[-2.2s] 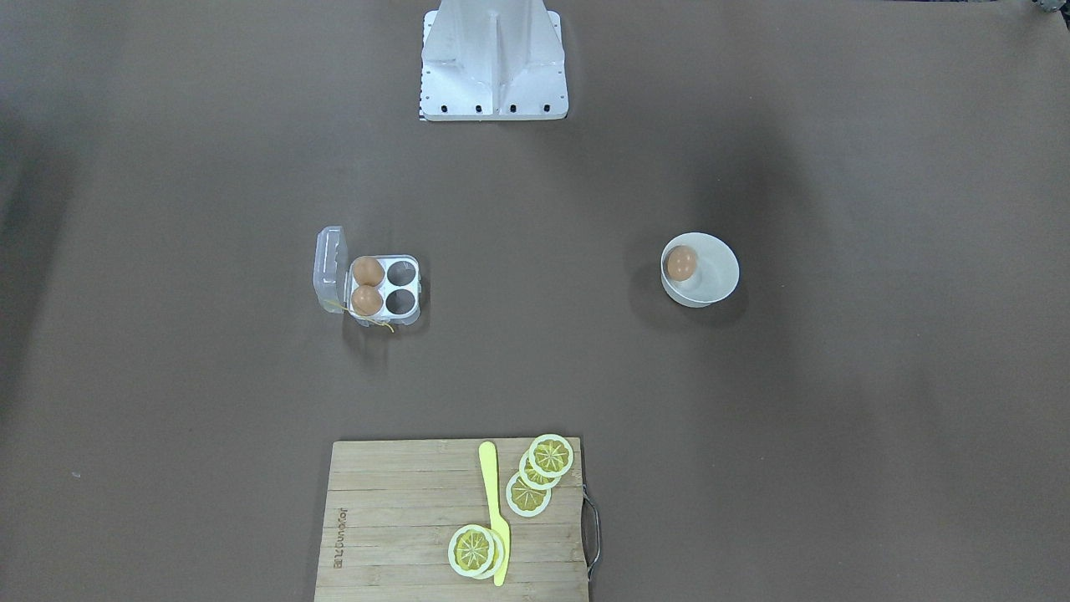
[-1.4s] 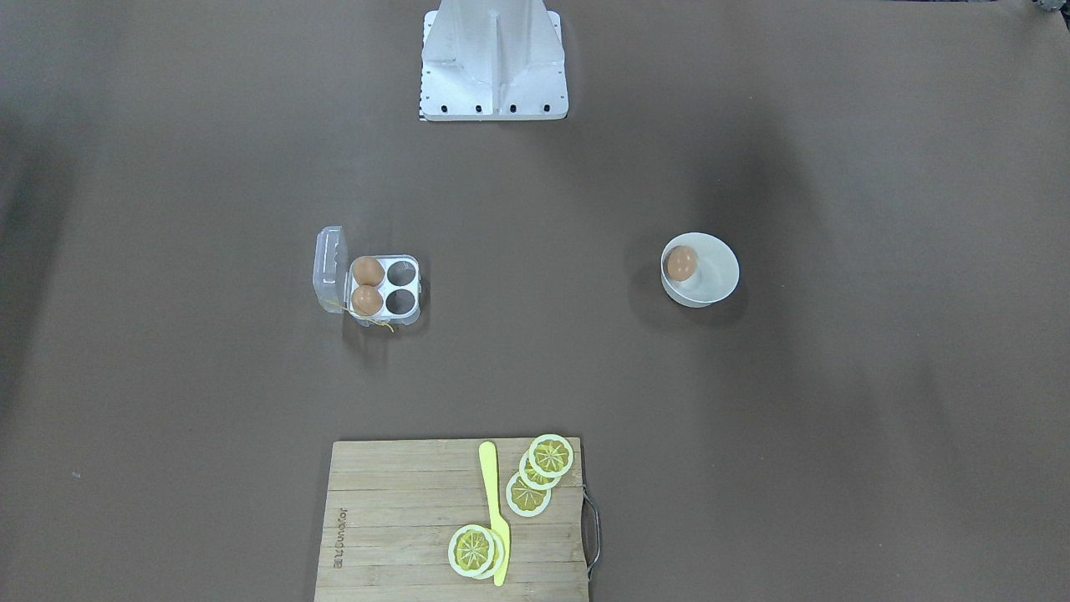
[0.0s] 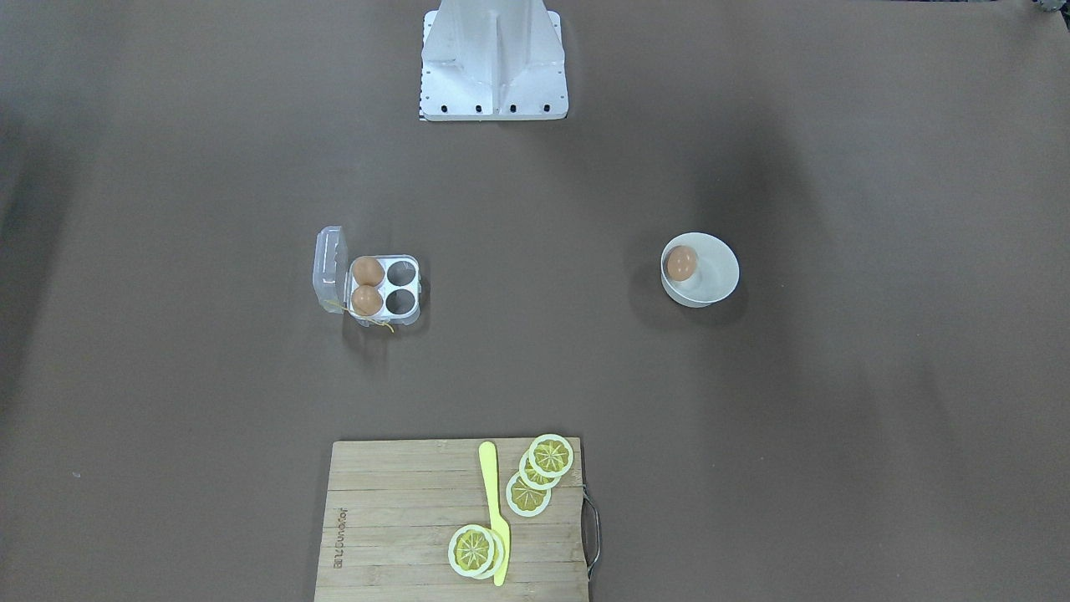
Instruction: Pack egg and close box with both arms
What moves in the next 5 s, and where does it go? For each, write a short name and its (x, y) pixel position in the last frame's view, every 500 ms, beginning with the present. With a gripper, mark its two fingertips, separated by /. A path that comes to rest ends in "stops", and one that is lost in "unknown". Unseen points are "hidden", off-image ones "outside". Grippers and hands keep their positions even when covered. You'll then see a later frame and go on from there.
robot's left gripper: outside outside outside outside outside (1031, 259)/(966, 256) (852, 259)/(795, 261) (741, 256)/(689, 265) (719, 255)/(674, 263) (715, 256)/(675, 264) (714, 268)/(675, 274)

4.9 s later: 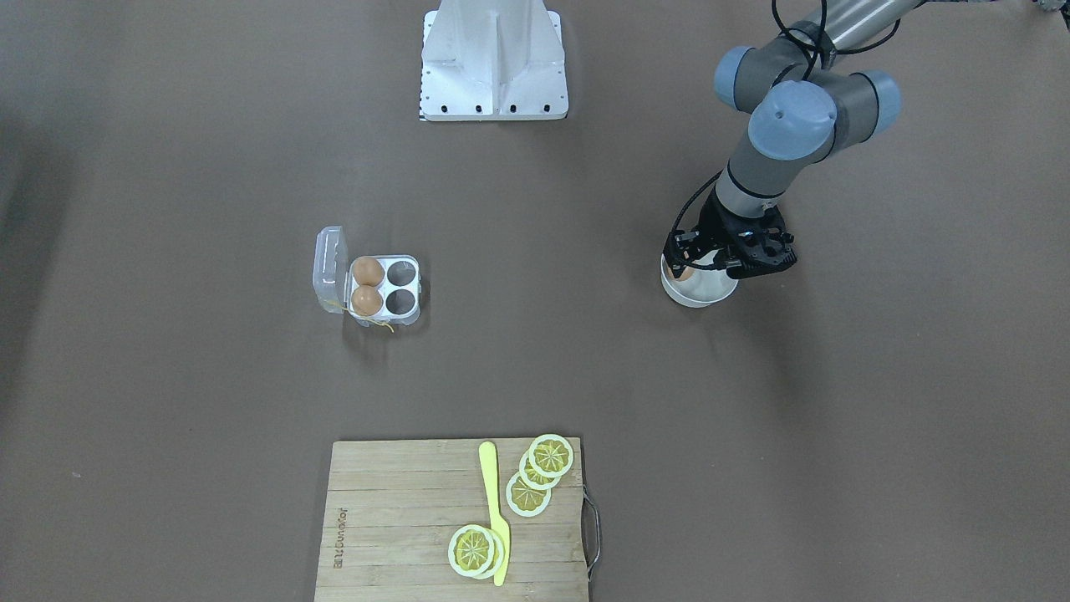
brown egg: (680, 263) (680, 264) (679, 266) (679, 266) (679, 266) (679, 266) (681, 261) (686, 253) (691, 246) (662, 241) (560, 243)
robot's left gripper: (714, 266)/(675, 273) (711, 270)/(672, 276) (703, 265)/(664, 271) (702, 263)/(664, 269) (702, 263)/(664, 268) (700, 263)/(662, 268) (696, 262)/(662, 267) (693, 262)/(665, 266) (696, 252)/(667, 255) (685, 239)/(655, 240) (570, 241)/(539, 238)

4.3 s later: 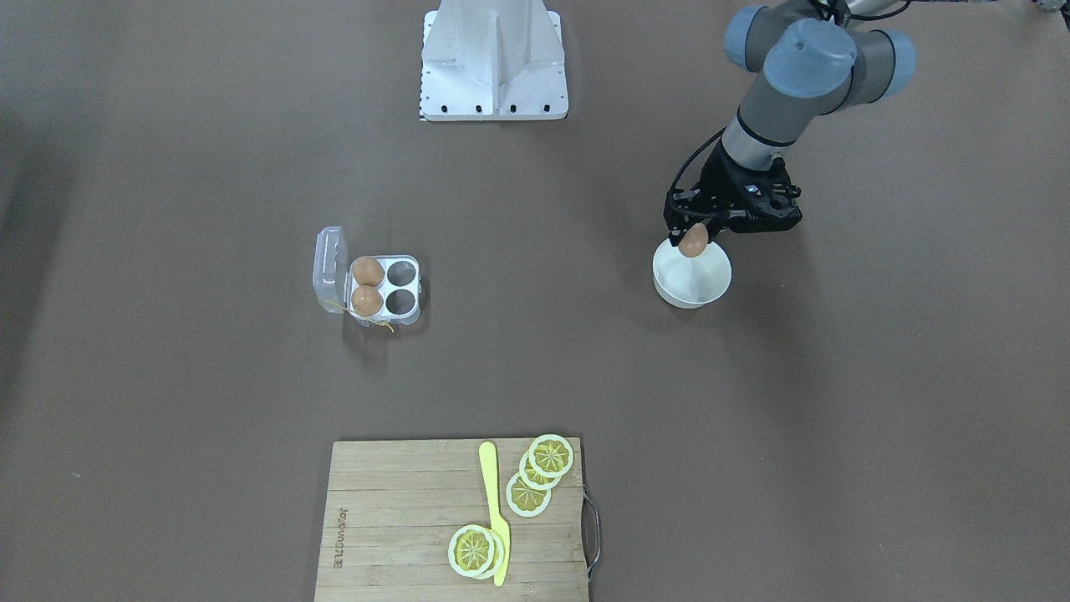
brown egg: (694, 241) (592, 242) (490, 244) (430, 252) (407, 258) (403, 259) (398, 259) (396, 289) stops
robot's left gripper: (701, 240)/(671, 242) (610, 243)/(580, 241) (492, 244)/(462, 237) (433, 263)/(403, 255) (412, 262)/(382, 254) (406, 262)/(376, 254) (406, 267)/(376, 259) (423, 267)/(370, 252) (423, 269)/(369, 253) (479, 269)/(420, 263) (559, 248)/(499, 249)

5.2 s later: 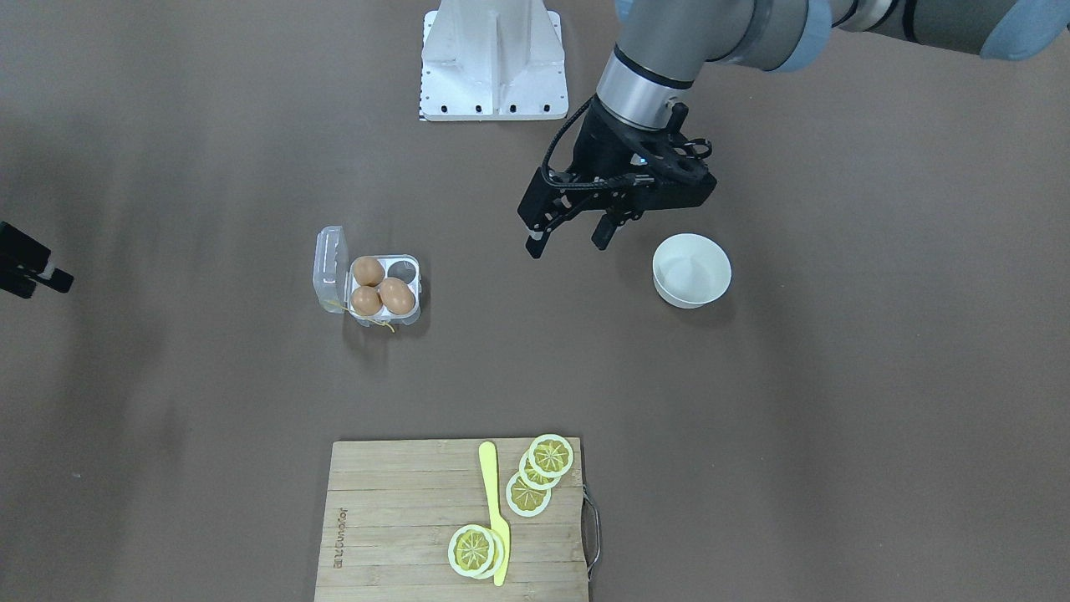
robot's left gripper: (597, 247)/(536, 254) (661, 246)/(601, 257) (667, 247)/(609, 260) (669, 248)/(610, 260) (679, 252)/(621, 265) (721, 268)/(662, 282) (869, 289)/(801, 295) outside/(1009, 267) outside outside outside
robot's right gripper: (70, 281)/(31, 287) (220, 274)/(218, 274) (300, 268)/(300, 268) (327, 261)/(327, 261) (401, 245)/(401, 245) (387, 256)/(370, 257) (230, 295)/(160, 298) (3, 308)/outside outside outside outside

